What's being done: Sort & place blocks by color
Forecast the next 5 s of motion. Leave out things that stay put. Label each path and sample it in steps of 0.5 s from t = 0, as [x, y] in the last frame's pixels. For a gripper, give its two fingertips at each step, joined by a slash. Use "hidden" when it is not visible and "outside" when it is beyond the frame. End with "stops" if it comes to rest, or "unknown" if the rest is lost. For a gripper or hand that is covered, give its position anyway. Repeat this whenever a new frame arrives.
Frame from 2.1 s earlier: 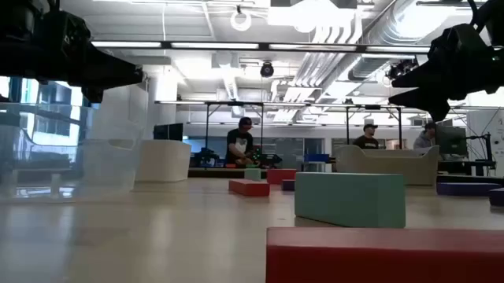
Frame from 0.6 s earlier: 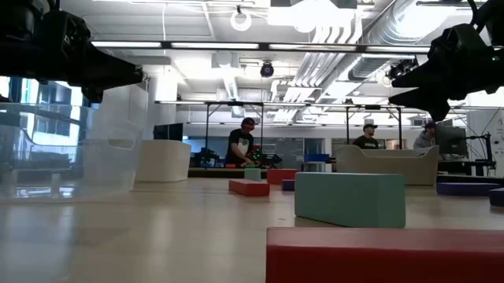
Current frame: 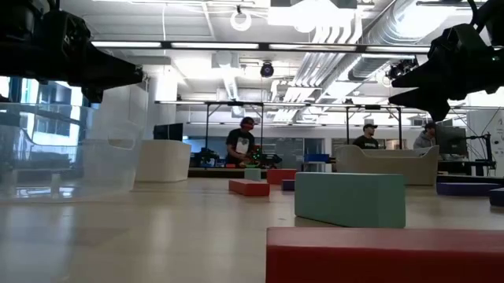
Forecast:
robot's right gripper: [391, 88]/[389, 102] [391, 88]/[389, 102] [391, 88]/[389, 102] [391, 88]/[389, 102] [391, 87]/[389, 102] [390, 85]/[388, 101] [396, 35]/[391, 55] [397, 56]/[397, 70] [395, 91]/[395, 106] [394, 95]/[392, 110] [438, 129]/[427, 138]

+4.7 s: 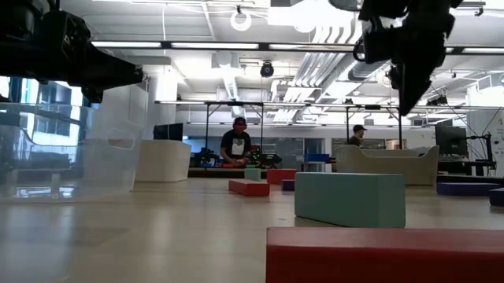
purple rectangular block: [469, 189] [469, 189] [469, 189] [469, 189] [469, 189] [470, 189] [438, 174] [384, 148] [349, 119] [331, 93] [343, 102]
robot's right gripper: [410, 107]/[406, 118] [457, 138]/[441, 145] [473, 153]/[445, 156] [474, 183]/[446, 180] [470, 196]/[444, 190] [464, 195]/[455, 193] [444, 186]/[439, 184] [368, 148]/[371, 148] [326, 104]/[330, 105] [323, 82]/[327, 82] [334, 100]/[337, 99]

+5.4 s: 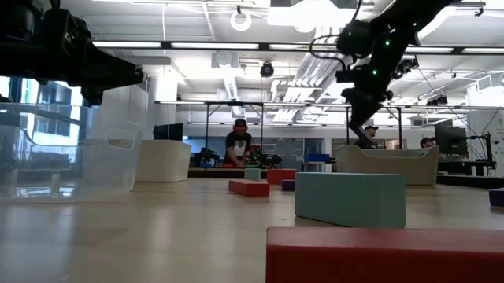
purple rectangular block: [360, 134] [369, 153] hidden hidden hidden hidden hidden hidden hidden hidden hidden
robot's left gripper: [141, 76]/[140, 72] [141, 76]/[140, 72] [141, 77]/[140, 71] [141, 72]/[141, 66] [141, 71]/[141, 65] [140, 76]/[141, 65] [133, 21]/[130, 8] [135, 12]/outside outside outside outside
robot's right gripper: [353, 131]/[355, 130] [369, 157]/[371, 155] [379, 167]/[382, 166] [380, 168]/[384, 166] [381, 168]/[386, 166] [373, 150]/[378, 149] [343, 116]/[349, 117] [327, 99]/[334, 102] [320, 94]/[327, 97] [317, 90]/[324, 94] [316, 87]/[323, 92]

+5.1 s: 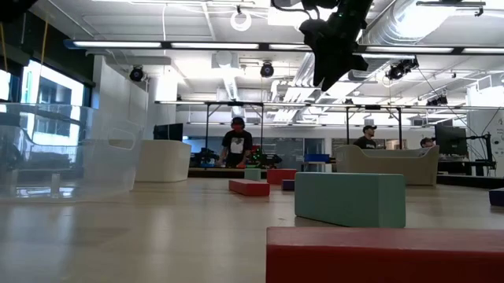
red rectangular block: hidden hidden hidden hidden hidden hidden hidden hidden hidden [50, 56] [72, 95]
robot's left gripper: outside outside outside outside outside outside outside outside outside [88, 60]/[88, 60] [88, 104]/[88, 104]

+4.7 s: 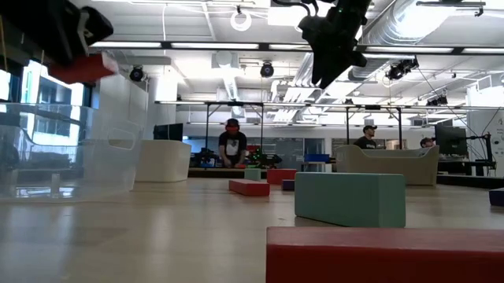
red rectangular block: [83, 68] [65, 113] [49, 158] [45, 171] [40, 174] [37, 179] [34, 185] stops
robot's left gripper: [92, 82]/[92, 82] [76, 124]/[76, 124] [61, 165]/[61, 165] [59, 172]/[59, 172] [60, 171]/[48, 174] [57, 158]/[42, 159] [105, 107]/[98, 105] [154, 48]/[153, 42] [171, 29]/[172, 25] [170, 37]/[172, 33] [169, 37]/[172, 34]
robot's right gripper: [314, 85]/[321, 89] [312, 85]/[319, 88] [312, 84]/[319, 88] [312, 84]/[319, 88] [312, 84]/[319, 88] [305, 81]/[312, 86] [287, 72]/[297, 79] [283, 73]/[290, 76] [276, 96]/[282, 99] [285, 131]/[288, 132] [286, 153]/[289, 154]

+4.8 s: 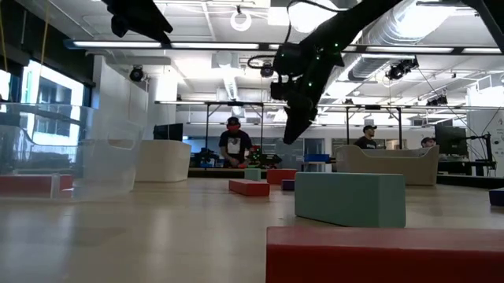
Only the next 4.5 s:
green cylinder block: hidden hidden hidden hidden hidden hidden hidden [276, 131] [251, 95] [226, 59]
robot's left gripper: [169, 37]/[172, 34] [169, 38]/[172, 34] [169, 38]/[172, 35] [168, 39]/[171, 36] [168, 39]/[171, 36] [168, 39]/[171, 36] [168, 39]/[171, 36] [167, 41]/[171, 38] [169, 42]/[173, 39] [180, 39]/[184, 32]
robot's right gripper: [285, 144]/[288, 145] [291, 164]/[294, 163] [286, 165]/[289, 166] [288, 171]/[291, 171] [289, 177]/[292, 177] [288, 178]/[290, 178] [287, 173]/[289, 173] [267, 125]/[270, 127] [241, 82]/[243, 85] [222, 54]/[223, 59]

